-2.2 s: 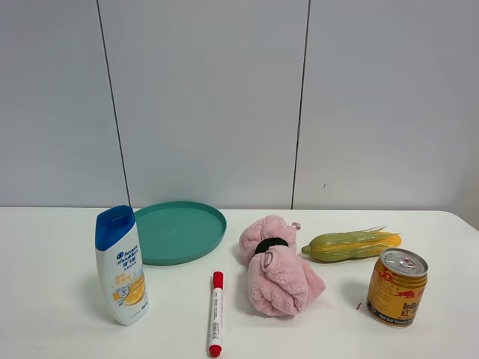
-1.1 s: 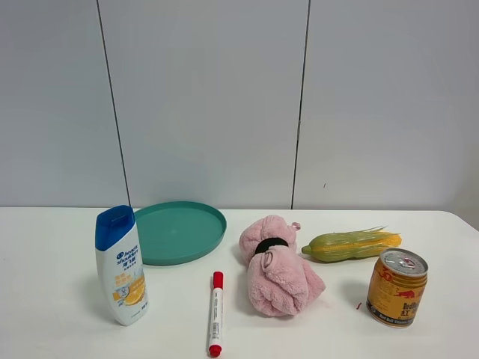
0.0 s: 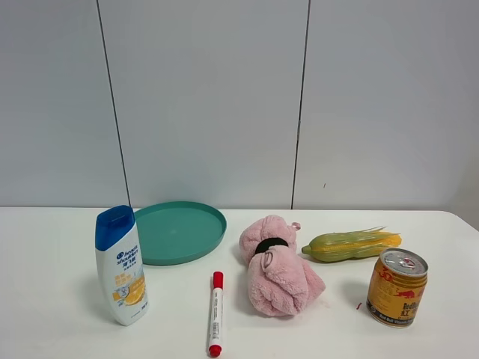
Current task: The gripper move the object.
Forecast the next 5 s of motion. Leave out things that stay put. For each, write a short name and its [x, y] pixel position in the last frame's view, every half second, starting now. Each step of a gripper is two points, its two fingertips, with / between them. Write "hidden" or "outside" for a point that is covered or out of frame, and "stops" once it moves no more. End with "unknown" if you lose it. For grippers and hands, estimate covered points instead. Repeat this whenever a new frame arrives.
black robot gripper: outside outside outside outside [89, 75]/[154, 72] [177, 108]/[244, 99] [193, 145]/[265, 134] [228, 175]/[298, 174] [234, 206]/[299, 209] [234, 229]/[299, 228] [235, 241]/[299, 243]

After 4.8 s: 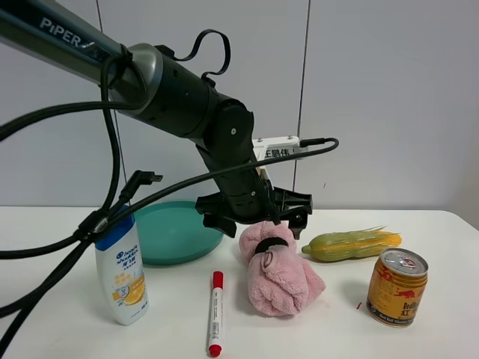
pink rolled towel with black band: [278, 268] [278, 268] [278, 267] [278, 267] [277, 263] [280, 224] [262, 152] [220, 148] [178, 145] [163, 161] [160, 185]
black robot gripper: [233, 237]/[298, 239] [238, 246]/[300, 249] [245, 254]/[298, 256] [255, 261]/[290, 261] [261, 263]/[286, 262] [264, 223]/[290, 222] [249, 147]/[278, 148] [208, 143]/[236, 144] [167, 138]/[194, 140] [154, 154]/[179, 156] [153, 178]/[176, 180]

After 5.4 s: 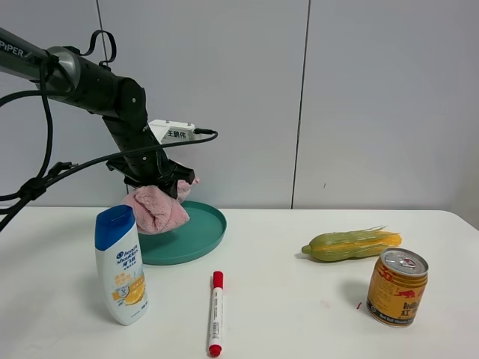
pink rolled towel with black band: [159, 203] [165, 215] [169, 216] stops
black robot gripper: [152, 196]/[174, 198] [158, 210]/[179, 213] [161, 212]/[183, 215] [150, 212]/[196, 219] [148, 175]/[197, 180] [134, 134]/[185, 137] [63, 99]/[121, 104] [10, 37]/[56, 49] outside outside outside

